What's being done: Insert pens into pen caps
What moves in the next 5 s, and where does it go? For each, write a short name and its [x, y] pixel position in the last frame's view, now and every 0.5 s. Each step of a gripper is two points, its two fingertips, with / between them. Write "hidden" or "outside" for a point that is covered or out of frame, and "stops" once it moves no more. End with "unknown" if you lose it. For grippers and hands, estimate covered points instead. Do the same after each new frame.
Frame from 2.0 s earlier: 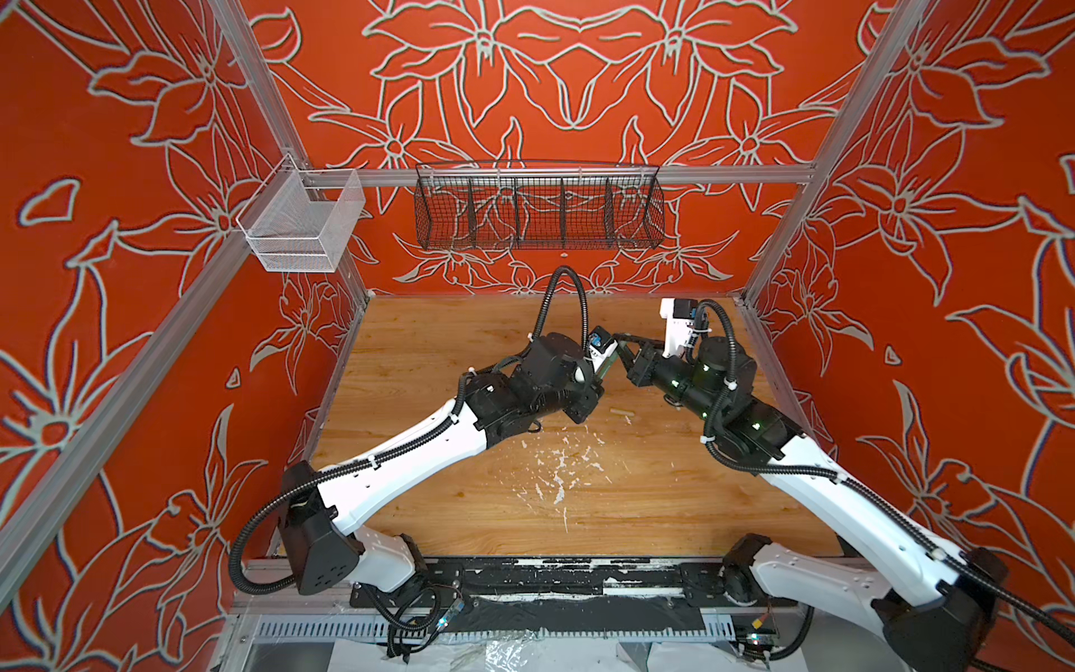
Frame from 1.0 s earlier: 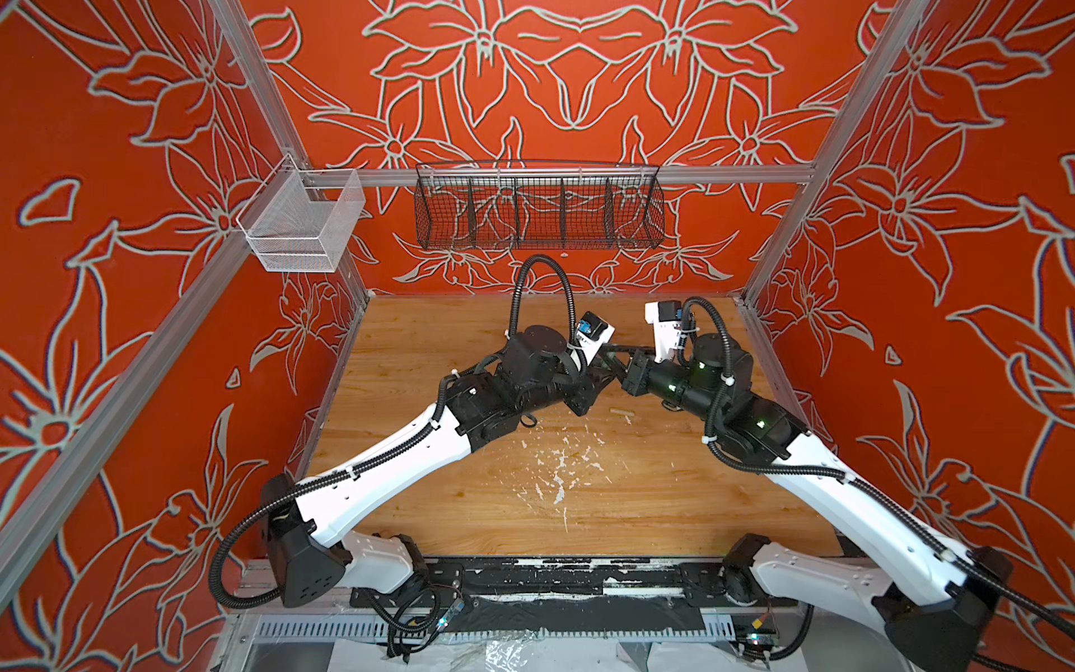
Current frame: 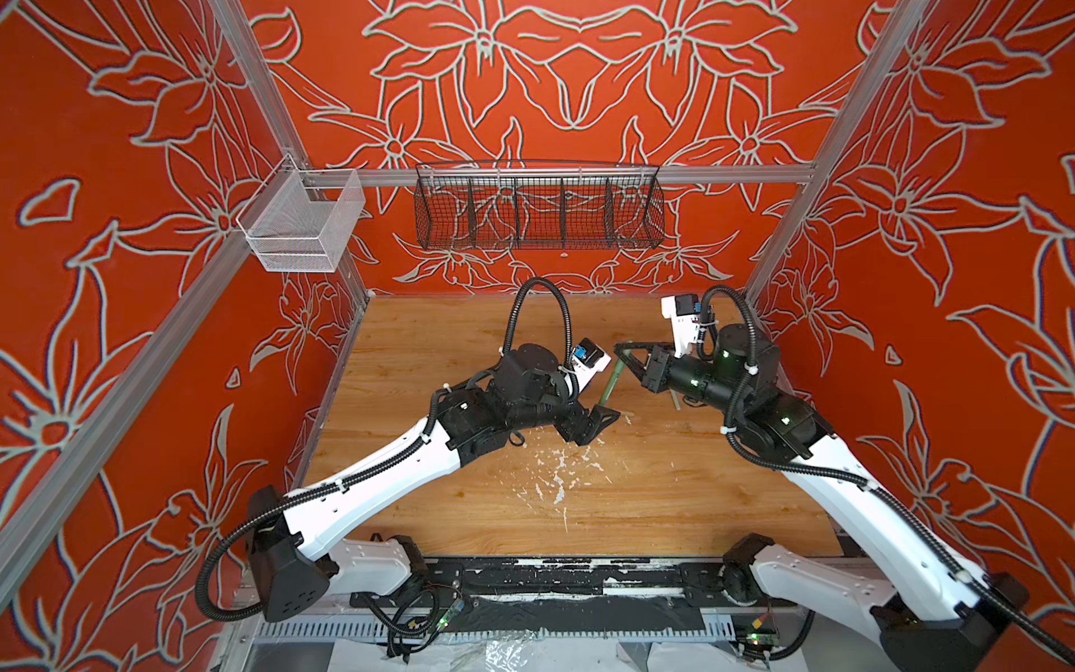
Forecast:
left gripper: [620, 415]/[600, 405] [618, 411]/[603, 401] [616, 407]/[607, 398] [618, 404]/[610, 397] [620, 404]/[611, 397] [622, 399]/[613, 391] [622, 396]/[613, 388] [616, 399]/[609, 391] [611, 398]/[605, 392] [613, 396]/[606, 389] [619, 389]/[610, 380]

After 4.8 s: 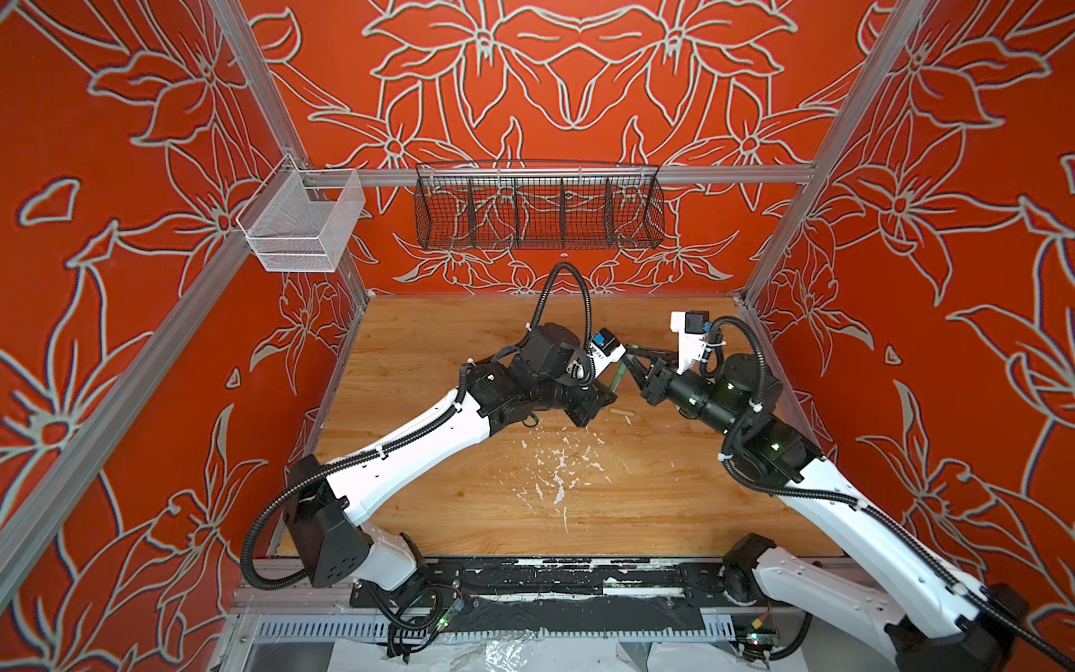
green pen: [620, 376] [616, 388] [620, 395] [637, 388] [652, 393] [648, 396] [648, 395] [648, 393] hidden hidden hidden
left gripper: [616, 396]/[608, 388] [622, 378]/[612, 368] [621, 371]/[611, 361] [581, 410]/[563, 405] [558, 422]/[541, 417] [556, 418]/[537, 415] [548, 420]/[531, 417] [539, 420]/[522, 417] [526, 391]/[511, 388] [529, 391]/[512, 388] [521, 394]/[504, 392]
right gripper: [625, 348]/[625, 358] [621, 352]/[623, 362] [621, 356]/[627, 366] [635, 356]/[640, 366] [640, 371]/[650, 371] [635, 376]/[647, 376] [635, 376]/[648, 375] [637, 370]/[658, 368] [616, 407]/[628, 417] [620, 422]/[628, 433] [620, 419]/[630, 431]

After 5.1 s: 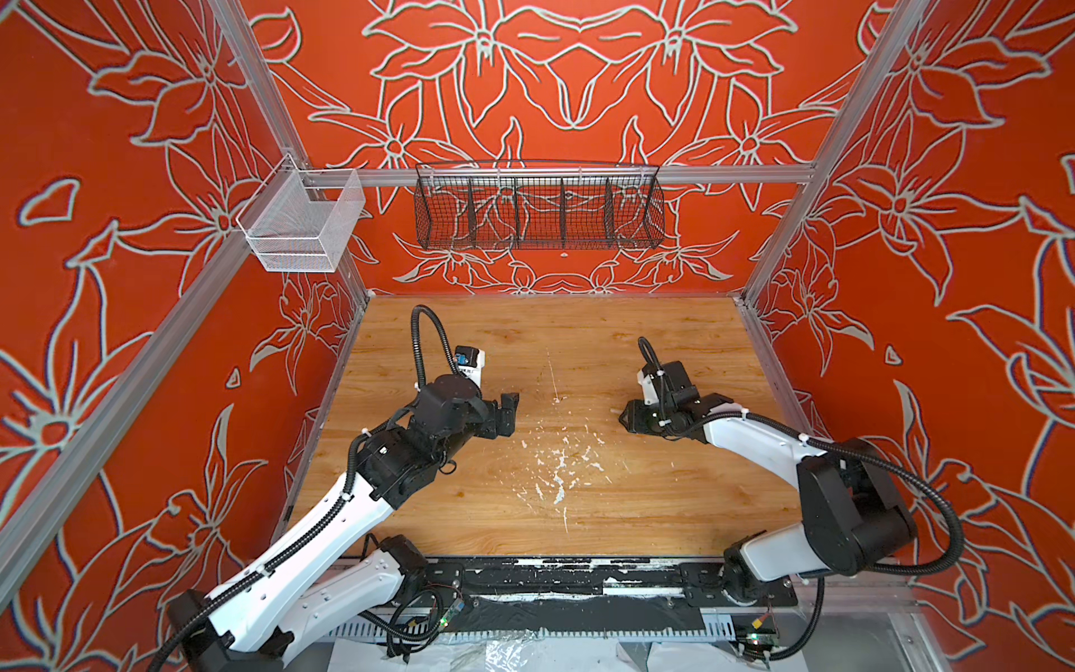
right gripper: [620, 418]/[630, 430] [615, 416]/[626, 426] [613, 403]/[624, 413] [612, 397]/[622, 407] [615, 399]/[625, 407] [619, 402]/[628, 407] [615, 405]/[623, 408] [614, 407]/[623, 410] [612, 407]/[620, 410] [616, 400]/[623, 406] [623, 394]/[629, 403]

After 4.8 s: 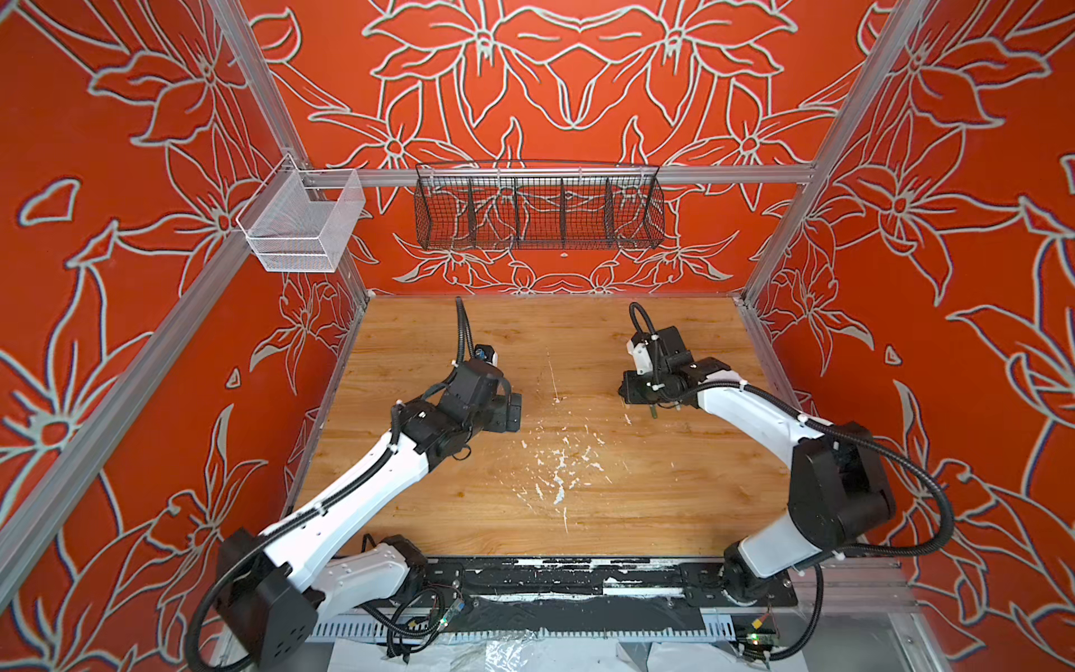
tan pen: hidden [484, 415] [484, 415] [484, 415] hidden hidden hidden hidden hidden hidden [623, 401]
left gripper: [521, 400]/[509, 395] [509, 404]/[507, 386] [511, 407]/[514, 383] [512, 415]/[472, 409] [511, 429]/[462, 428] [498, 427]/[471, 426] [495, 429]/[478, 427] [494, 430]/[482, 428] [512, 427]/[504, 425] [578, 425]/[570, 418] [616, 423]/[607, 414]
right gripper: [621, 393]/[627, 402] [627, 396]/[632, 404] [628, 400]/[633, 408] [627, 402]/[632, 411] [625, 405]/[630, 412] [625, 405]/[630, 412] [625, 405]/[630, 412] [626, 404]/[630, 411] [628, 391]/[633, 400] [661, 359]/[658, 366] [676, 339]/[669, 346]

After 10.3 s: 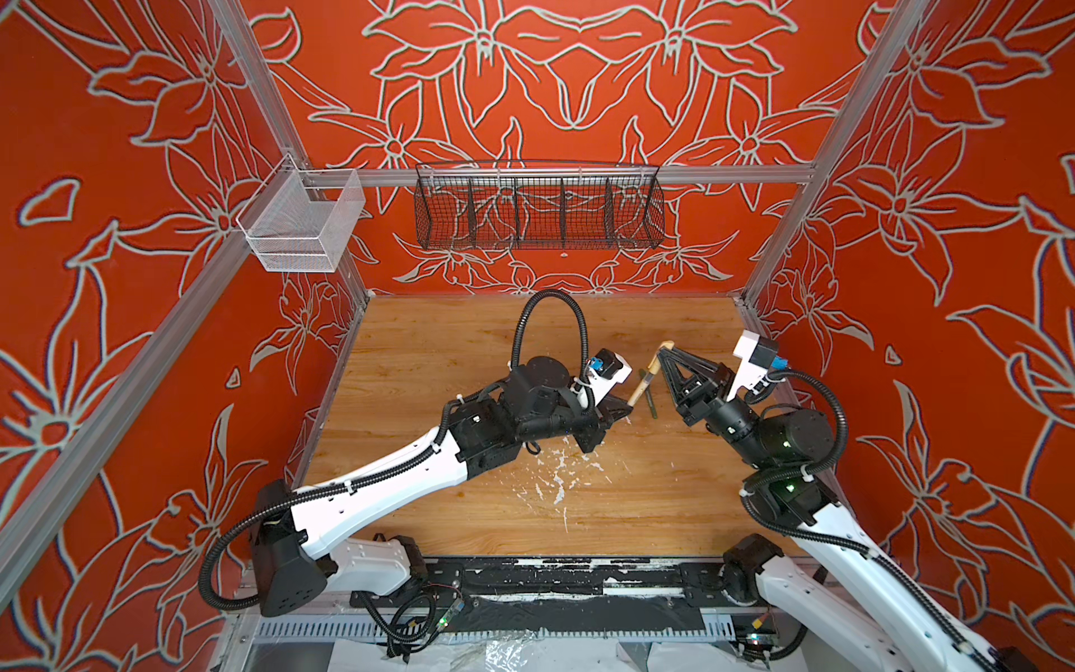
right gripper: [665, 348]/[658, 354] [663, 348]/[657, 354] [670, 348]/[654, 359] [677, 345]/[659, 358] [675, 347]/[662, 364] [662, 360]/[650, 377] [649, 359]/[642, 374] [644, 355]/[640, 368] [663, 349]/[657, 361] [661, 349]/[653, 361] [647, 353]/[640, 365]

